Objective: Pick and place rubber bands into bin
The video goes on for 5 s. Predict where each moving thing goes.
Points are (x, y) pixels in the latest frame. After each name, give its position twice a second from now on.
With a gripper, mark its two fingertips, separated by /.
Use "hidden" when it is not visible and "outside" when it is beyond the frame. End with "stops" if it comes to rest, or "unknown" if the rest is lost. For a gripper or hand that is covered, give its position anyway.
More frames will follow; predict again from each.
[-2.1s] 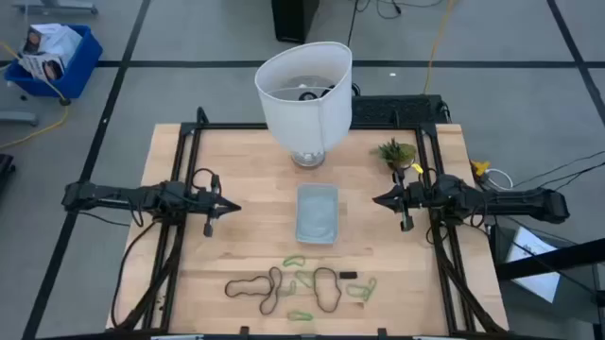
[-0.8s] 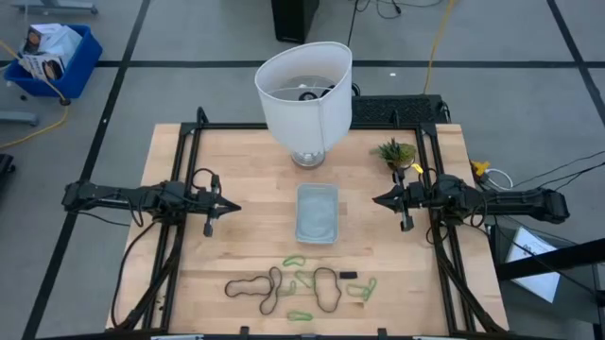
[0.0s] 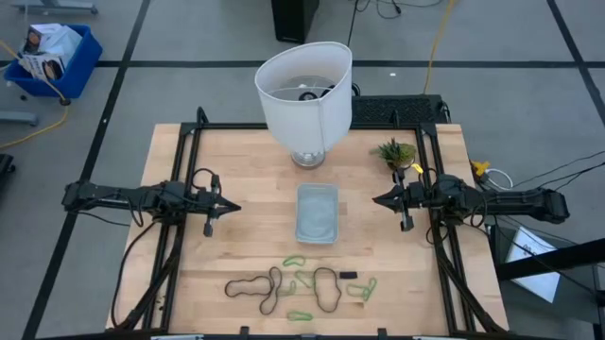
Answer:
robot's left gripper: (241, 208)/(241, 209) (241, 208)/(241, 209) (241, 208)/(241, 209) (241, 208)/(241, 209) (241, 208)/(241, 209) (241, 204)/(240, 205) (238, 199)/(238, 201) (235, 190)/(235, 191) stops
robot's right gripper: (373, 202)/(373, 202) (373, 202)/(373, 202) (373, 202)/(373, 202) (373, 202)/(373, 202) (373, 202)/(373, 202) (373, 202)/(373, 202) (375, 199)/(375, 198) (369, 217)/(369, 217) (352, 243)/(352, 242) (353, 272)/(352, 266) (348, 285)/(347, 264)

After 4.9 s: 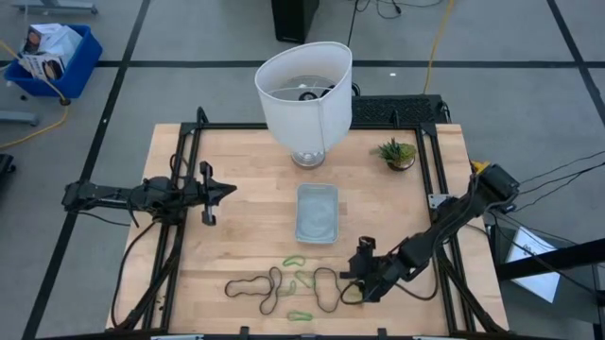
small black folded band: (348, 275) (348, 275) (348, 275) (346, 267) (340, 249) (335, 230) (329, 220) (323, 215) (318, 212) stops
robot's right gripper: (349, 283)/(348, 263) (348, 283)/(347, 265) (348, 280)/(347, 267) (344, 273)/(344, 271) (338, 258)/(338, 258) (336, 234)/(336, 233) (323, 209)/(323, 209) (315, 209)/(315, 209) (315, 210)/(316, 208) (312, 212)/(313, 202) (316, 212)/(316, 207)

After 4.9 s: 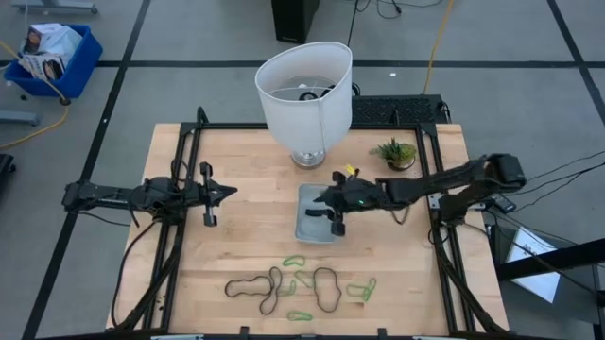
black rubber band: (249, 286) (249, 286) (249, 286) (249, 286) (249, 286) (249, 286) (250, 285) (248, 282) (237, 241) (228, 217) (233, 213)
robot's left gripper: (238, 190)/(238, 191) (242, 206)/(241, 208) (245, 218)/(245, 218) (251, 254)/(251, 254) (252, 264)/(253, 273) (253, 269)/(254, 282) (254, 274)/(254, 277) (252, 269)/(252, 269) (244, 227)/(244, 228) (235, 207)/(236, 208) (241, 205)/(241, 206)
robot's right gripper: (313, 210)/(314, 202) (333, 210)/(333, 209) (350, 197)/(350, 197) stops

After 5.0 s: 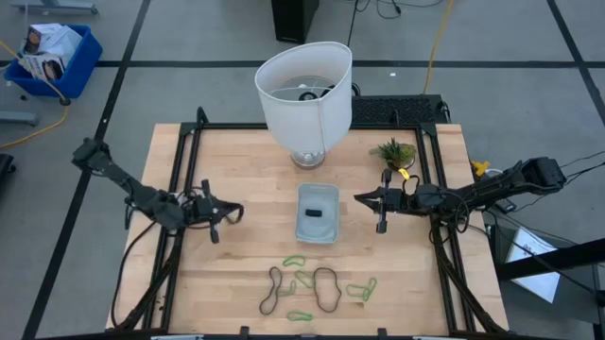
black rubber band: (233, 213) (268, 208) (311, 217) (315, 220) stops
robot's left gripper: (241, 205)/(241, 206) (269, 198)/(269, 198) (310, 204)/(310, 204) (315, 208)/(315, 210) (319, 204)/(318, 217) (298, 218)/(297, 223) (271, 211)/(271, 212) (258, 211)/(258, 211) stops
robot's right gripper: (354, 196)/(354, 195) (354, 195)/(354, 195) (354, 196)/(354, 195) (354, 196)/(354, 195) (353, 196)/(354, 195) (353, 196)/(353, 196) (353, 196)/(353, 195) (353, 196)/(353, 196) (354, 197)/(354, 196) (344, 236)/(344, 235) (339, 280)/(338, 276)

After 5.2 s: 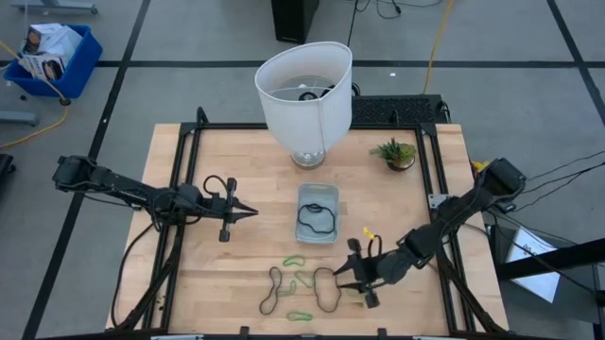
black rubber band: (327, 289) (327, 289) (328, 289) (328, 289) (332, 271) (338, 249) (356, 232) (363, 219) (350, 207) (331, 210) (317, 212)
robot's right gripper: (337, 288)/(333, 276) (328, 291)/(324, 274) (323, 279)/(321, 265) (323, 276)/(322, 264) (322, 274)/(322, 274) (335, 235)/(335, 235) (353, 216)/(353, 216) (364, 203)/(364, 203) (347, 193)/(347, 193) (319, 191)/(319, 191) (316, 203)/(317, 197)

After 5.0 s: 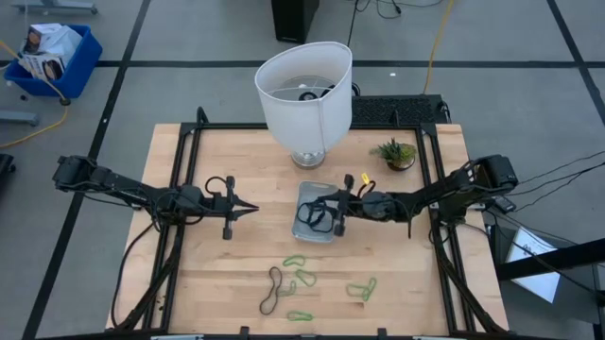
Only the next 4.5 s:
robot's left gripper: (259, 208)/(259, 210) (259, 208)/(259, 210) (259, 208)/(259, 210) (259, 208)/(259, 210) (259, 216)/(259, 217) (273, 229)/(273, 229) (283, 232)/(283, 232) (291, 229)/(290, 229) (290, 230)/(290, 231) (277, 240)/(276, 241)
robot's right gripper: (316, 203)/(317, 197) (315, 207)/(319, 193) (318, 212)/(322, 197) (317, 211)/(320, 194) (318, 209)/(318, 206) (320, 209)/(320, 208) (329, 218)/(329, 218) (330, 216)/(330, 216) (330, 220)/(330, 220) (345, 220)/(345, 220)

